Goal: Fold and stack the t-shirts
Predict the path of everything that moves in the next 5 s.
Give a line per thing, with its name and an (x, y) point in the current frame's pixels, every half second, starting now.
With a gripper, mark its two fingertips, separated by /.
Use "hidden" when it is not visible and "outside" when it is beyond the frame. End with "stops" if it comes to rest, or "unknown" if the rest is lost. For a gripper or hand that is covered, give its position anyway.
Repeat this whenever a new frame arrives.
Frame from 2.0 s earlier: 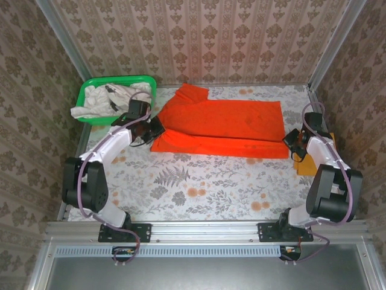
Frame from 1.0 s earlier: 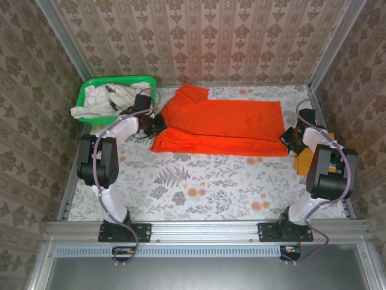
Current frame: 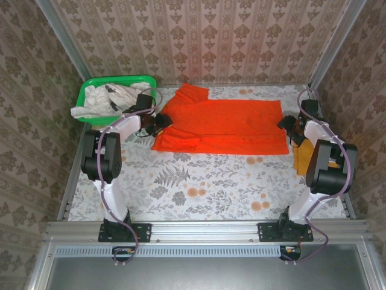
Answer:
orange-red t-shirt: (220, 124) (220, 124) (219, 125) (219, 129) (219, 134) stops
robot's left gripper: (163, 131)/(170, 125) (168, 129)/(184, 120) (165, 144)/(180, 135) (163, 154)/(180, 146) (168, 148)/(184, 138) (169, 148)/(185, 138) (169, 148)/(184, 138) (168, 146)/(184, 136) (168, 146)/(183, 136) (167, 144)/(183, 134) (176, 139)/(192, 131)
robot's right gripper: (281, 127)/(292, 137) (263, 131)/(277, 142) (258, 143)/(271, 154) (262, 154)/(275, 165) (234, 144)/(244, 155) (232, 136)/(241, 147) (232, 126)/(242, 137) (228, 130)/(237, 142) (225, 136)/(234, 147) (226, 123)/(235, 135) (240, 125)/(251, 136)

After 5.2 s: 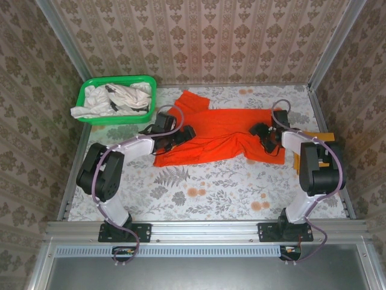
orange-red t-shirt: (219, 133) (223, 140) (223, 147) stops
robot's left gripper: (176, 144)/(192, 135) (170, 154)/(186, 145) (170, 145)/(187, 137) (157, 127)/(175, 119) (153, 136)/(171, 128) (161, 120)/(177, 115) (173, 110)/(183, 106) (169, 116)/(177, 115) (173, 115)/(179, 114) (175, 116)/(183, 115) (179, 117)/(179, 117)
robot's right gripper: (251, 133)/(261, 145) (262, 145)/(272, 157) (263, 146)/(274, 159) (221, 113)/(233, 119) (200, 108)/(209, 113) (208, 111)/(218, 116) (225, 113)/(236, 119) (236, 121)/(247, 127) stops

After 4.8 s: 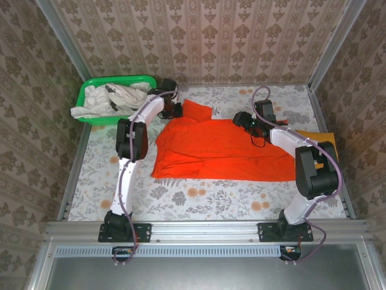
robot's left gripper: (177, 117)/(180, 117) (177, 116)/(182, 115) (177, 111)/(183, 110) (173, 114)/(180, 112) (178, 114)/(178, 114) (179, 111)/(179, 111) (179, 107)/(179, 107) (180, 107)/(180, 107) (179, 103)/(179, 103) (181, 107)/(181, 107) (176, 121)/(176, 121)
robot's right gripper: (236, 120)/(247, 126) (253, 119)/(264, 126) (267, 117)/(278, 125) (266, 119)/(276, 127) (265, 119)/(275, 127) (274, 114)/(283, 121) (282, 116)/(289, 121) (286, 121)/(287, 121) (287, 120)/(287, 120) (289, 121)/(289, 121) (294, 132)/(294, 132)

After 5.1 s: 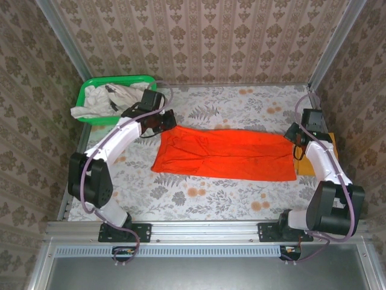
orange-red t-shirt: (224, 153) (223, 158) (223, 159) (223, 160) (223, 160) (223, 160) (224, 159) (223, 154) (223, 148) (221, 144) (214, 146)
robot's left gripper: (174, 124)/(174, 124) (169, 141)/(169, 141) (164, 149)/(164, 149) (162, 159)/(162, 159) (160, 167)/(165, 164) (168, 152)/(181, 146) (171, 151)/(181, 145) (179, 122)/(189, 118) (183, 116)/(194, 113) (185, 114)/(195, 110) (188, 104)/(202, 98)
robot's right gripper: (294, 135)/(295, 135) (296, 148)/(297, 149) (300, 156)/(300, 156) (295, 166)/(295, 166) (290, 166)/(296, 171) (266, 149)/(278, 157) (262, 162)/(273, 170) (256, 170)/(268, 178) (253, 155)/(267, 163) (241, 164)/(255, 169) (215, 171)/(229, 174)

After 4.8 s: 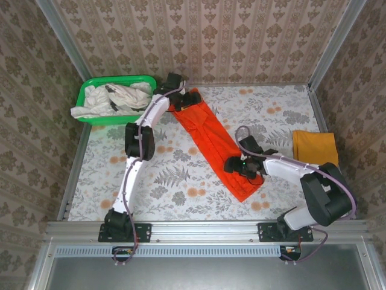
orange-red t-shirt: (217, 146) (210, 147) (209, 147) (208, 145) (220, 135) (222, 135) (222, 135) (222, 135) (222, 136) (222, 139) (221, 139)
robot's left gripper: (187, 108)/(199, 103) (189, 103)/(202, 96) (171, 101)/(188, 94) (157, 145)/(178, 142) (158, 144)/(177, 140) (166, 137)/(184, 143) (165, 139)/(178, 156) (167, 150)/(176, 171) stops
robot's right gripper: (227, 170)/(241, 174) (206, 173)/(221, 174) (206, 123)/(218, 126) (191, 115)/(202, 118) (213, 104)/(224, 110) (222, 117)/(237, 115) (218, 178)/(225, 161) (221, 194)/(223, 181) (221, 185)/(222, 185) (224, 191)/(224, 190) (220, 172)/(220, 172)

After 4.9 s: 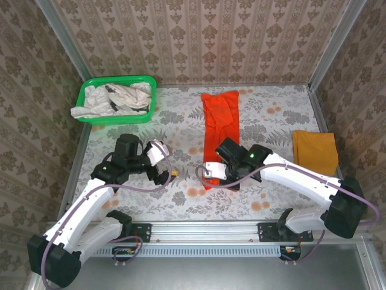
orange-red t-shirt: (221, 141) (221, 134) (221, 130) stops
robot's left gripper: (167, 151)/(176, 172) (166, 147)/(179, 164) (167, 145)/(180, 162) (168, 144)/(181, 161) (169, 144)/(182, 160) (170, 144)/(185, 155) (170, 142)/(185, 153) (170, 142)/(185, 153) (161, 142)/(177, 146) (160, 143)/(176, 146) (166, 144)/(183, 142)
robot's right gripper: (221, 182)/(221, 182) (223, 150)/(223, 150) (221, 134)/(221, 134) (223, 127)/(223, 127) (223, 132)/(227, 119) (223, 132)/(232, 118) (215, 127)/(224, 114) (218, 118)/(227, 104) (214, 159)/(216, 145) (220, 164)/(220, 157) (220, 166)/(220, 165)

